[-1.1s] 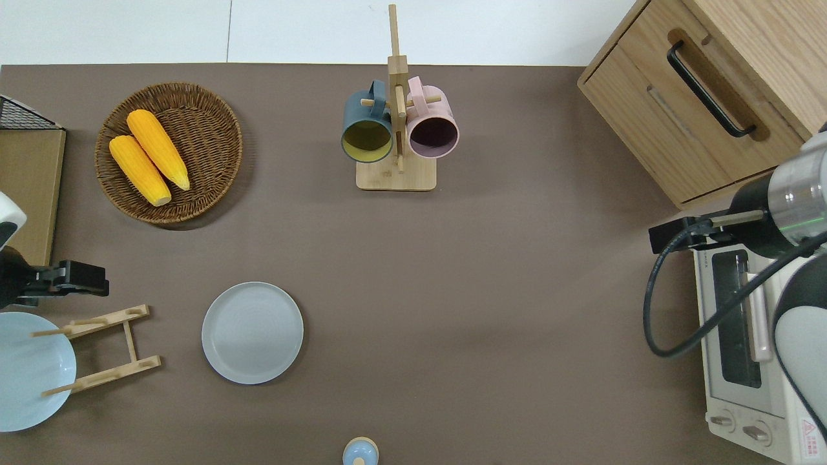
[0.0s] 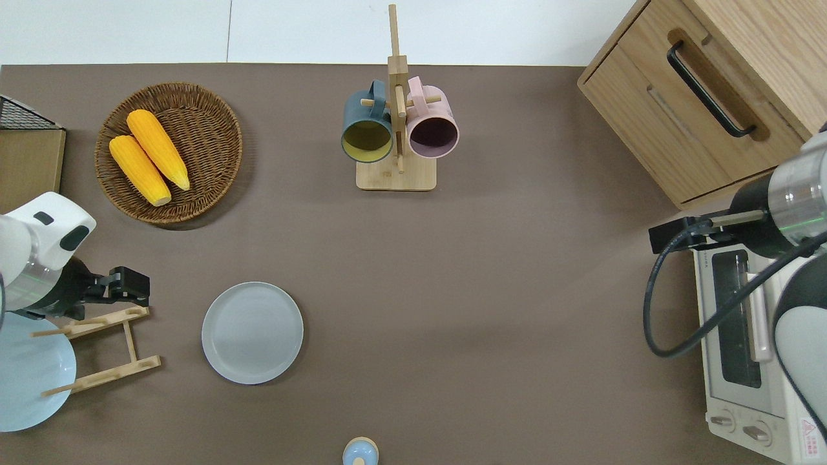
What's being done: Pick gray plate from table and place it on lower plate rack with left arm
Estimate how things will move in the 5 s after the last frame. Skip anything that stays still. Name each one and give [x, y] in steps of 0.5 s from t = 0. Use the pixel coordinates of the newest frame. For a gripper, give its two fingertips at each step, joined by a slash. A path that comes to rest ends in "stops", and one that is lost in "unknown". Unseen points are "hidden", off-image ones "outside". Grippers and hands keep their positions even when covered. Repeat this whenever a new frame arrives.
gray plate: [252, 332] [252, 332] [252, 332] [253, 331] [255, 330] [255, 329] [249, 320] [210, 322] [171, 324] [112, 340] [74, 344]
robot's left gripper: [144, 302]/[84, 315] [170, 325]/[114, 337] [210, 330]/[162, 344] [233, 330]/[187, 343] [227, 333]/[202, 340] [215, 336]/[210, 337] [205, 334]/[204, 334] [178, 330]/[177, 331] [125, 327]/[124, 327] [47, 348]/[46, 348] [7, 349]/[6, 349]

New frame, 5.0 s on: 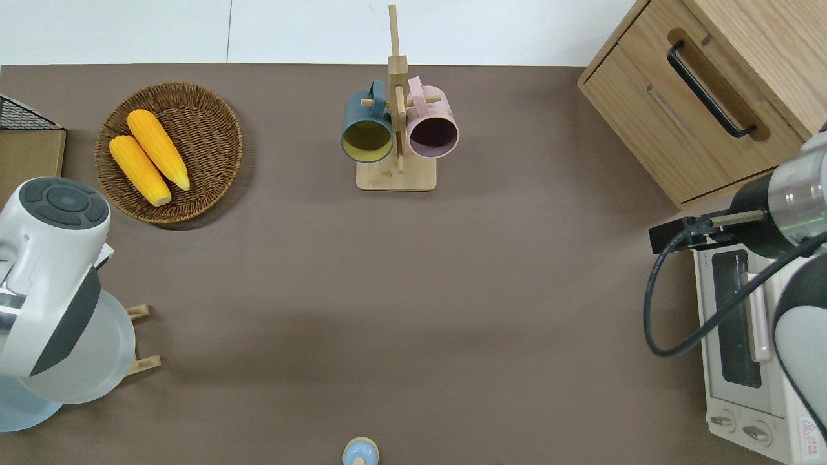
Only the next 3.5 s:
gray plate: [74, 344] [72, 344] [87, 343] stops
robot's left gripper: [7, 349]/[6, 349] [9, 347]/[8, 347] [35, 348]/[35, 348] [56, 347]/[34, 351] [131, 325]/[62, 338] [168, 290]/[103, 304] [143, 268]/[79, 286] [131, 273]/[65, 283]

